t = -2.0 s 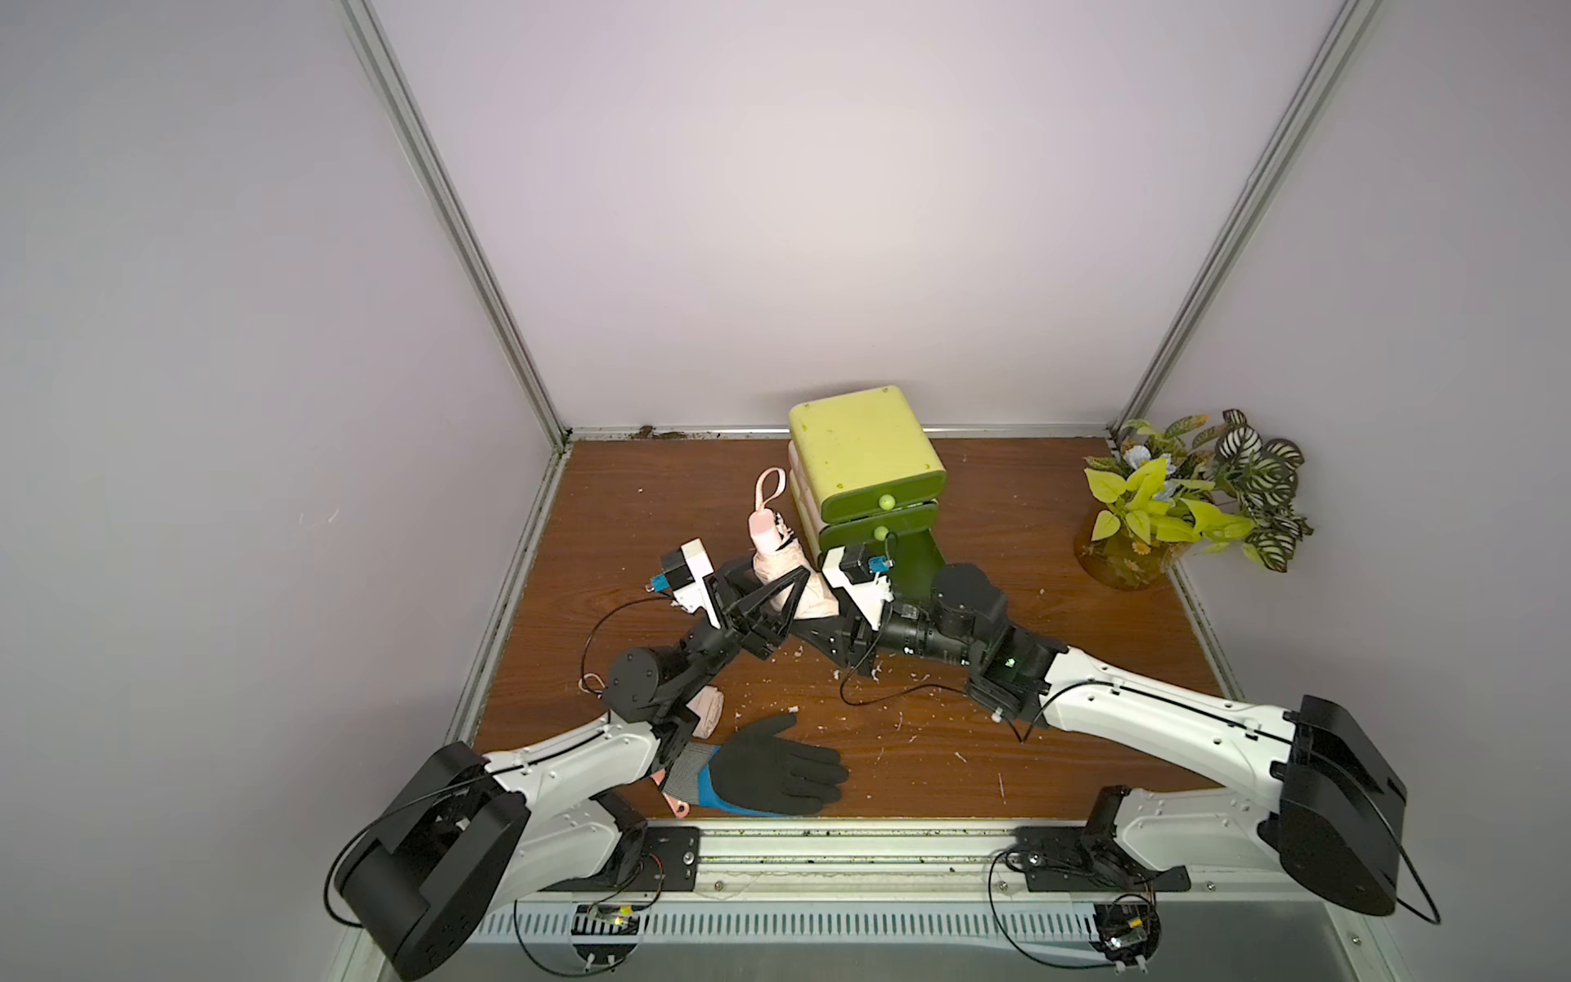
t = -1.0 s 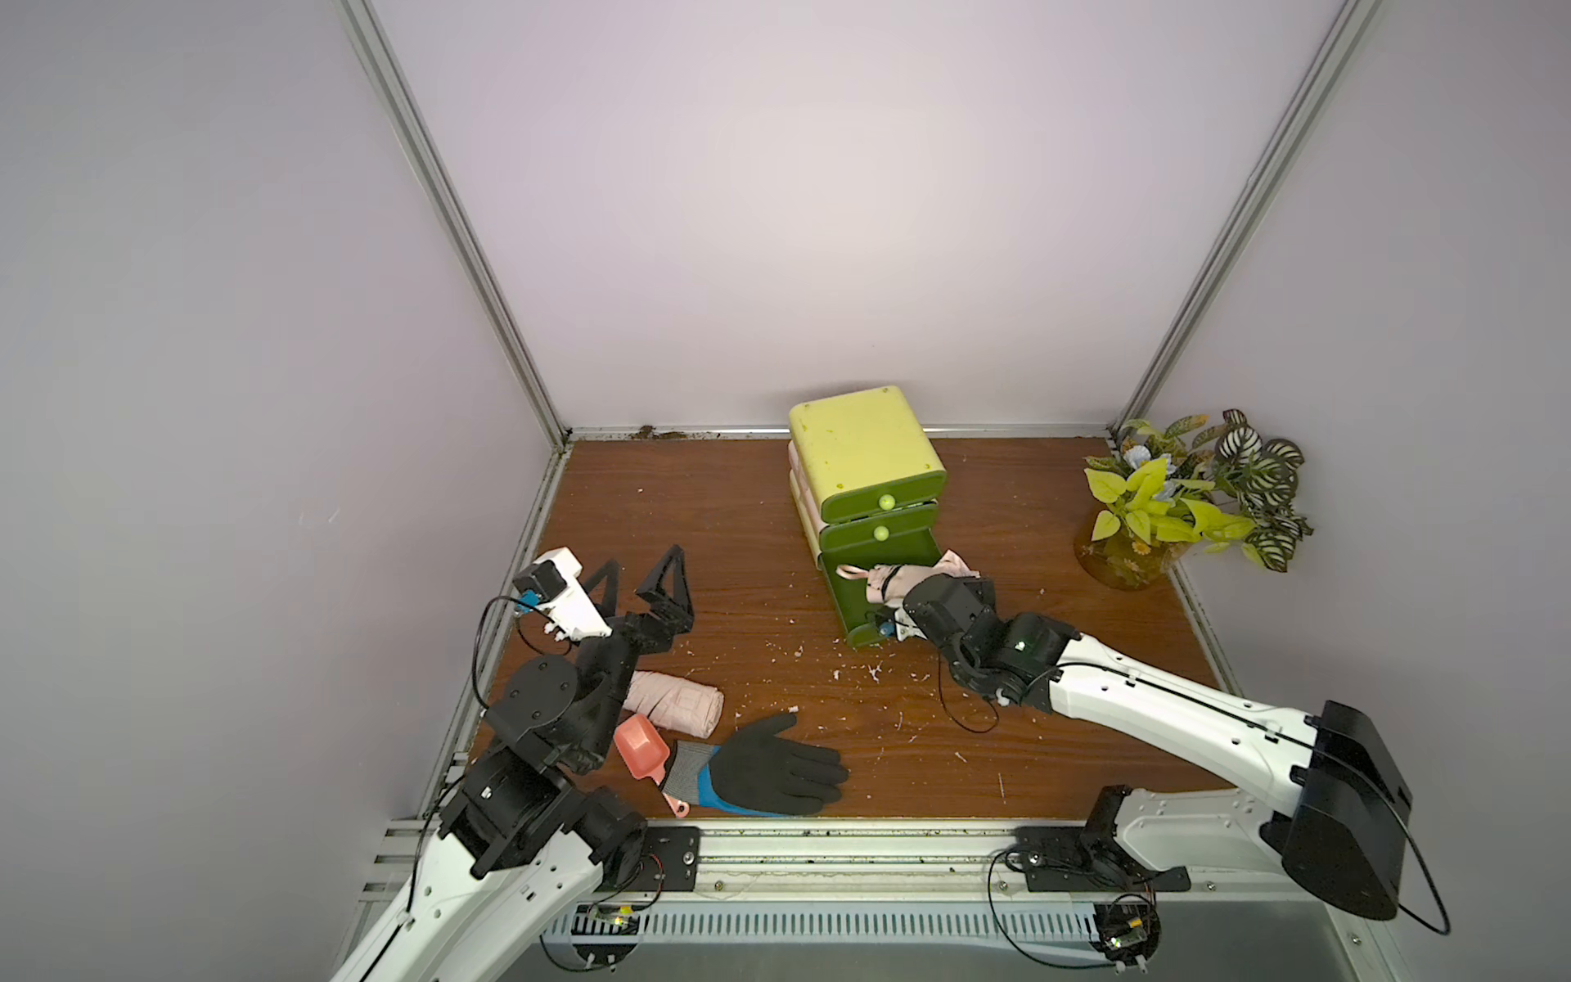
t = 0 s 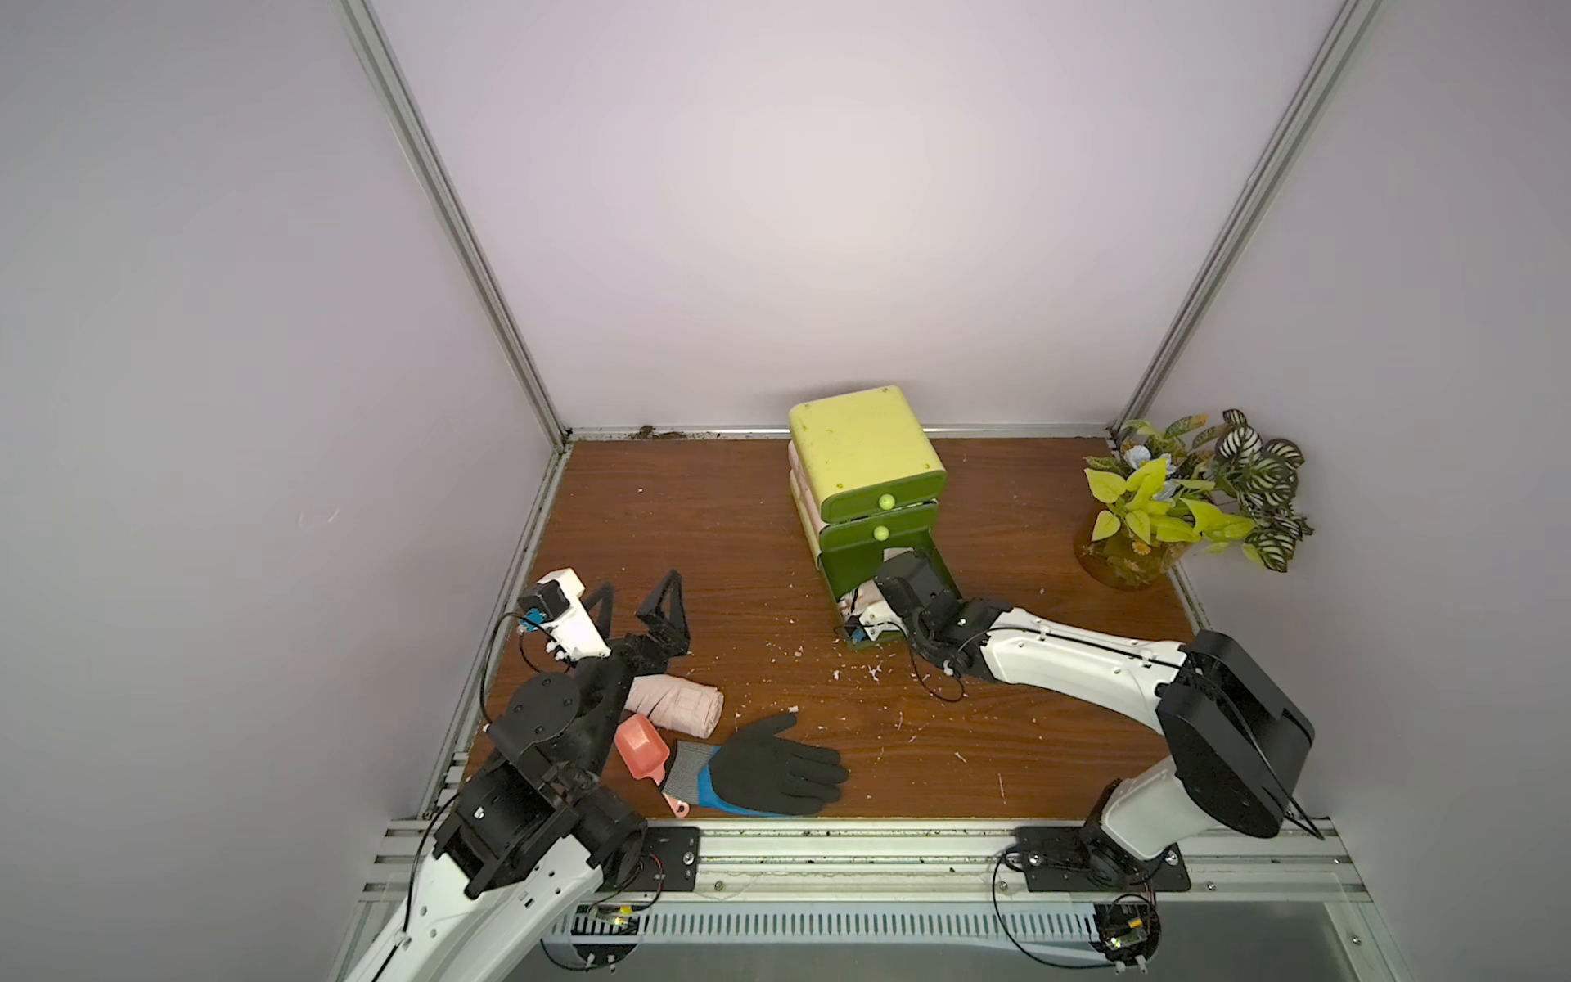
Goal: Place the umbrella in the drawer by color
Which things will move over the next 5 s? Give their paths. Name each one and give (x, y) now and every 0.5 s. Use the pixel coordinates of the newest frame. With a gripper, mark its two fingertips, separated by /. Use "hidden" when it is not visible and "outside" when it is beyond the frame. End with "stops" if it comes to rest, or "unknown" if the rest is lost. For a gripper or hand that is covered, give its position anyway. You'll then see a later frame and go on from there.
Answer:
pink folded umbrella: (668, 702) (668, 702) (668, 702) (668, 702) (668, 702) (673, 695) (685, 690) (689, 690) (699, 690) (707, 683) (730, 646)
robot's left gripper: (616, 585)/(675, 573) (644, 622)/(702, 600) (654, 686)/(702, 642) (660, 698)/(693, 645) (621, 719)/(650, 665) (635, 686)/(664, 645) (658, 673)/(690, 632) (662, 677)/(709, 640) (677, 676)/(711, 653) (680, 668)/(705, 653) (708, 619)/(729, 604)
robot's right gripper: (923, 586)/(903, 551) (894, 567)/(905, 509) (897, 607)/(954, 561) (904, 614)/(961, 574) (908, 612)/(966, 573) (908, 612)/(966, 573) (906, 613)/(964, 574) (906, 614)/(963, 574) (906, 614)/(963, 574) (903, 614)/(961, 576) (869, 627)/(918, 582)

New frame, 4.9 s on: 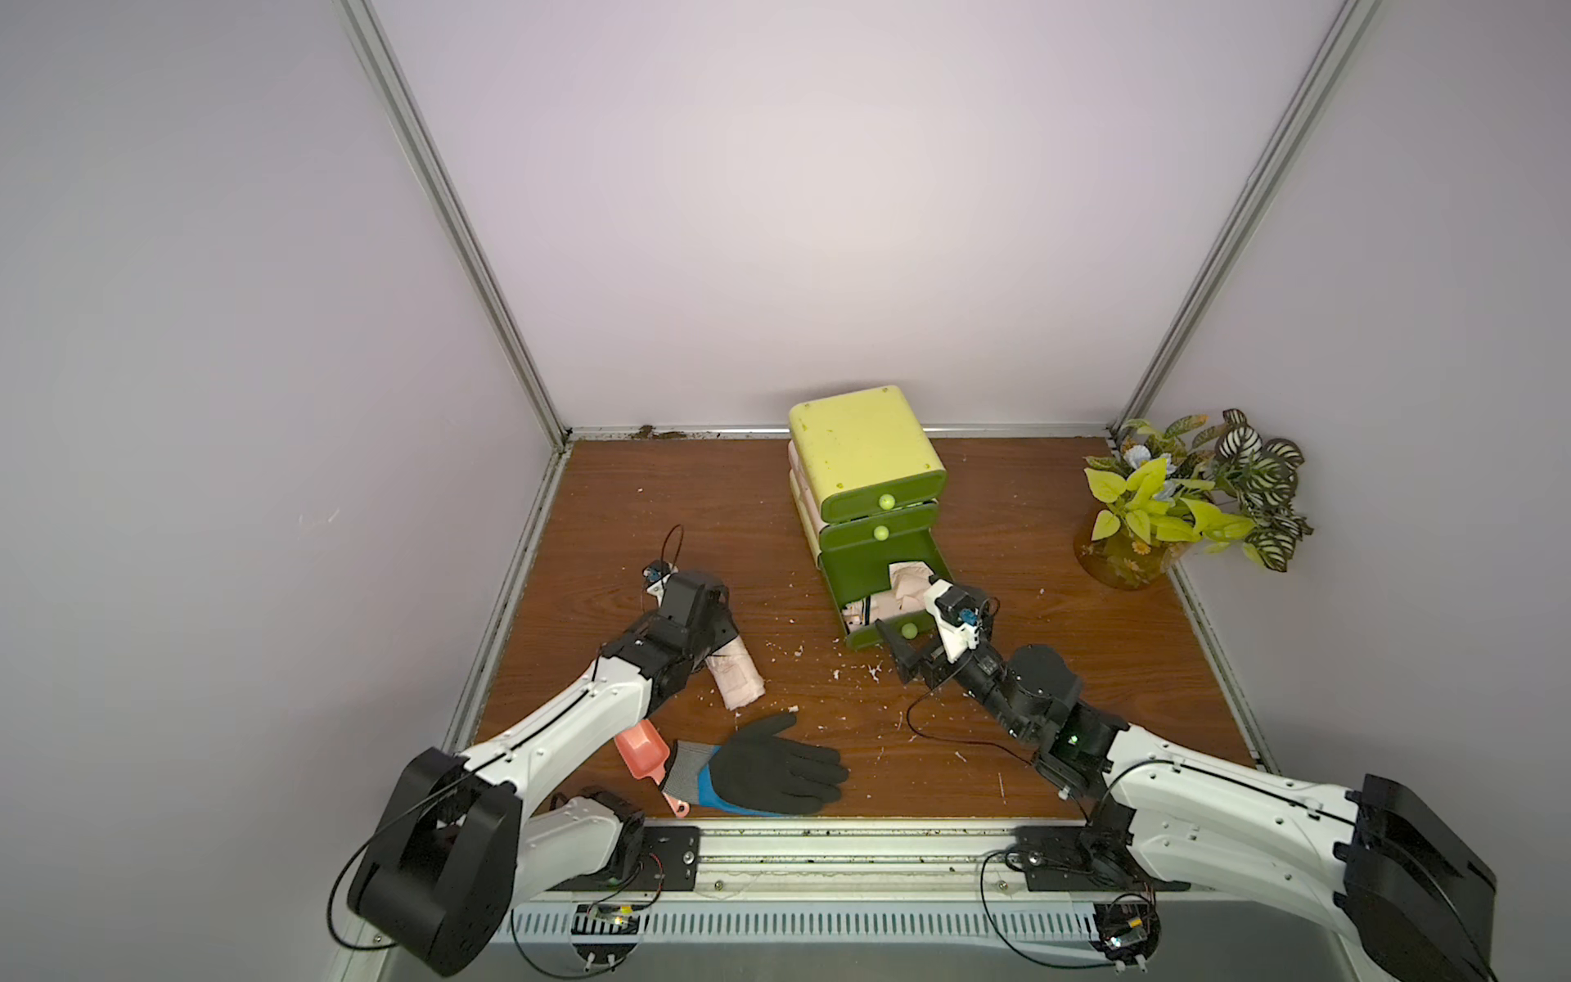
pink folded umbrella: (727, 655) (749, 587) (765, 572) (776, 558) (827, 578) (897, 568) (889, 558) stops
robot's left gripper: (704, 625)/(726, 610) (725, 557)/(741, 548) (737, 538)/(751, 532) (749, 537)/(767, 533) (616, 535)/(663, 521) (638, 585)/(699, 594) (631, 589)/(692, 601) (635, 587)/(698, 597) (645, 579)/(706, 580) (732, 536)/(784, 530) (764, 434)/(806, 425)
robot's right gripper: (877, 622)/(928, 580) (806, 639)/(840, 584) (761, 609)/(798, 552) (772, 583)/(781, 569) (833, 588)/(836, 572) (950, 558)/(947, 544) (906, 559)/(902, 546) (897, 559)/(898, 505) (916, 536)/(977, 501) (921, 606)/(973, 594) (916, 630)/(965, 621)

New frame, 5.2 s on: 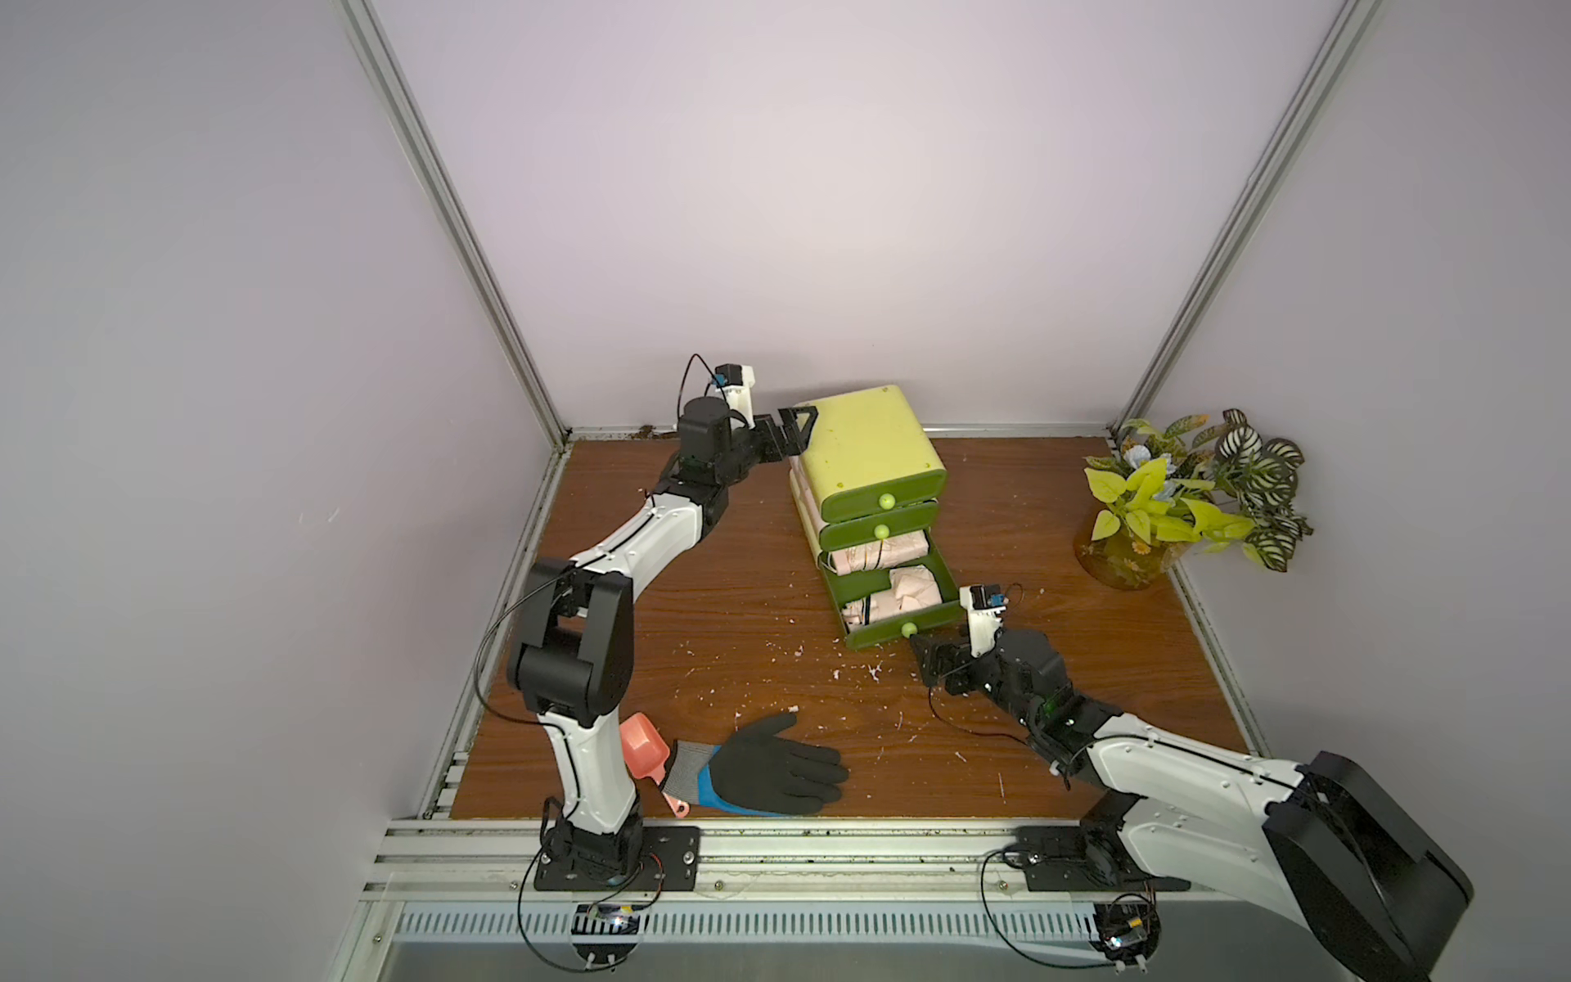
green drawer cabinet: (867, 481) (867, 481) (867, 481) (867, 481) (866, 481) (865, 480) (865, 479) (862, 492) (861, 510) stops
green drawer with knob: (891, 594) (887, 586) (882, 574) (874, 552) (874, 552) (873, 551) (872, 550) (864, 566) (858, 587) stops
robot's left gripper: (775, 417)/(816, 410) (799, 402)/(837, 401) (808, 416)/(839, 410) (809, 418)/(839, 411) (799, 422)/(829, 411) (761, 472)/(798, 460) (814, 485)/(852, 477) (807, 492)/(849, 483) (798, 517)/(844, 513) (710, 523)/(768, 538) (654, 578)/(717, 599)
robot's right gripper: (910, 637)/(957, 628) (900, 633)/(940, 625) (864, 589)/(902, 577) (831, 571)/(863, 559) (874, 563)/(916, 550) (943, 471)/(981, 473) (904, 452)/(931, 464) (887, 475)/(923, 484) (889, 513)/(932, 511) (995, 590)/(1055, 592) (1062, 590)/(1130, 610)

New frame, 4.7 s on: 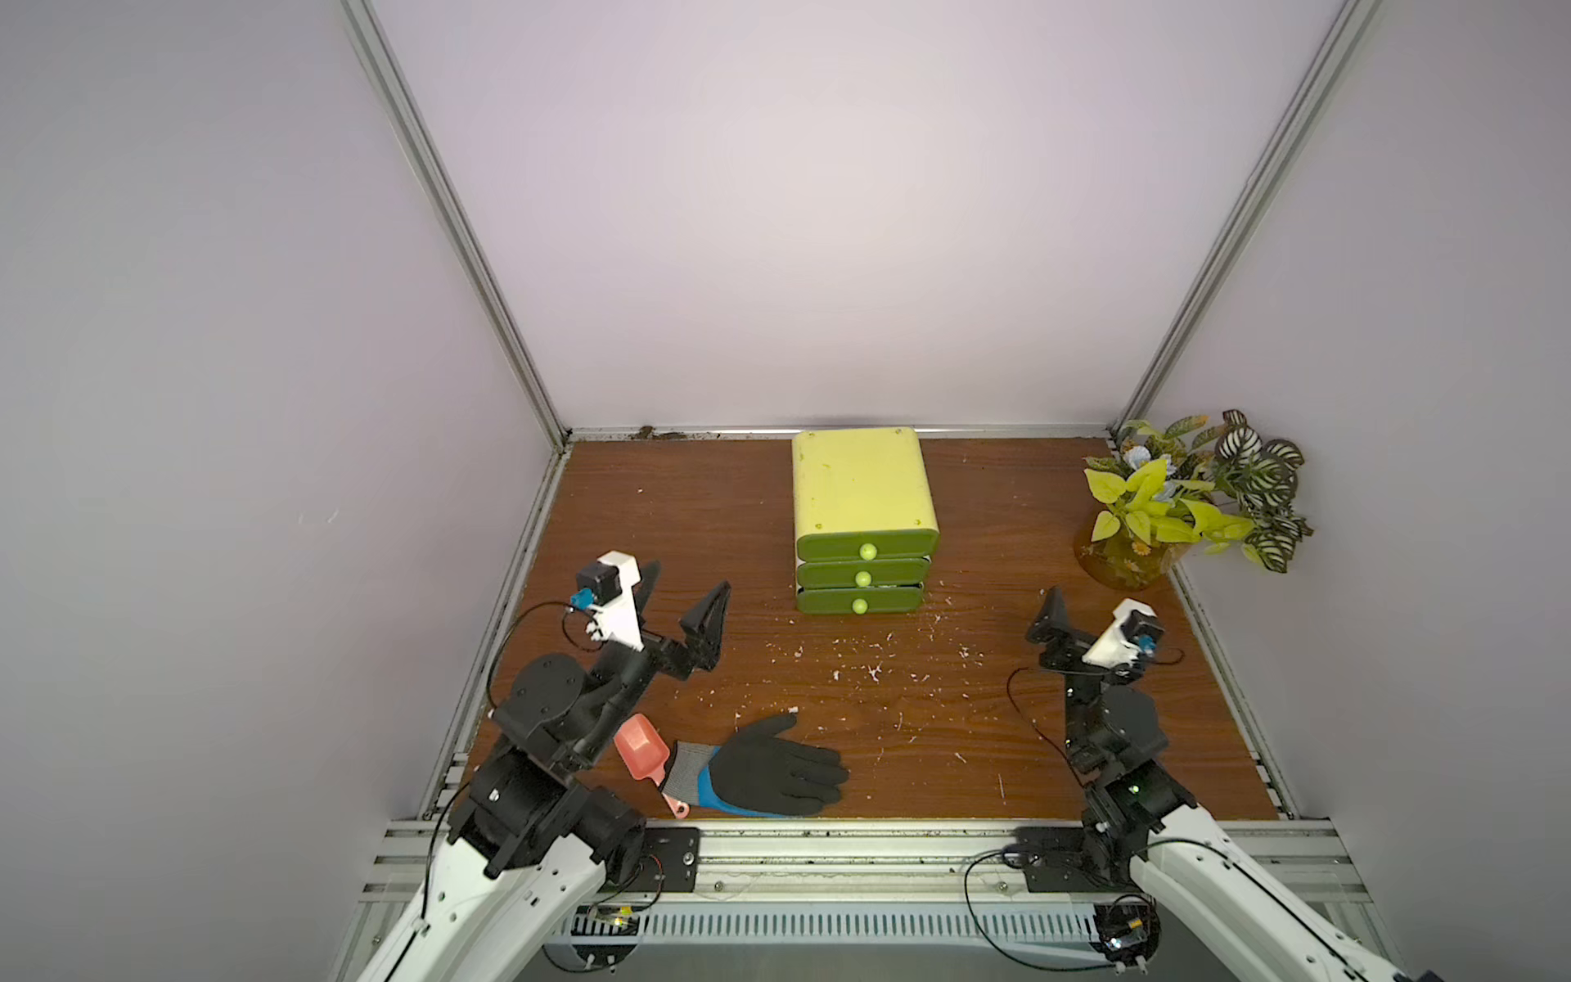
robot's left gripper: (663, 567)/(725, 586) (655, 580)/(718, 601) (645, 582)/(709, 601) (663, 615)/(723, 629) (638, 590)/(704, 598) (604, 582)/(665, 573) stops
robot's right gripper: (1059, 587)/(1122, 610) (1039, 601)/(1104, 609) (1022, 562)/(1082, 561) stops

